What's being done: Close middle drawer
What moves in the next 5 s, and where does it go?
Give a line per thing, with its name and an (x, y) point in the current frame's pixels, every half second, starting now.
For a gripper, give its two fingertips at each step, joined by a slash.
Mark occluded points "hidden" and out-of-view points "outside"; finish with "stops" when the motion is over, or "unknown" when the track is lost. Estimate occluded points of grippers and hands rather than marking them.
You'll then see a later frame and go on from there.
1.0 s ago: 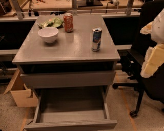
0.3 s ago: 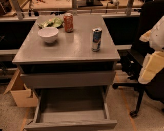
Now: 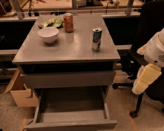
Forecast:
robot gripper: (137, 93)/(134, 89) (132, 103)/(129, 99) (128, 110)/(125, 106) (122, 116)/(120, 113) (114, 124)/(112, 121) (112, 124)/(111, 121) (111, 124)/(110, 121) (107, 128)/(105, 125) (102, 130)/(101, 129) (99, 130)/(98, 130) (97, 130)/(96, 129)

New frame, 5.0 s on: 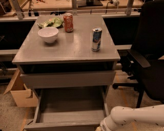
gray drawer: (71, 110) (71, 108) (71, 105) (71, 103) (71, 102) (71, 101) (71, 99) (71, 97) (71, 95) stops
robot gripper: (97, 130)/(96, 129) (96, 127)/(95, 125) (95, 123)/(93, 120) (93, 119)/(92, 116) (92, 116)/(91, 113) (91, 114)/(90, 111) (90, 109)/(88, 106) (88, 104)/(87, 101) (86, 99)/(85, 96) (86, 99)/(85, 96) (90, 102)/(89, 100)

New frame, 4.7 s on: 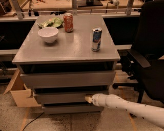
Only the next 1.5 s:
robot gripper: (87, 99)/(85, 97) (92, 103)/(91, 101) (98, 107)/(97, 105) (102, 110)/(101, 107)

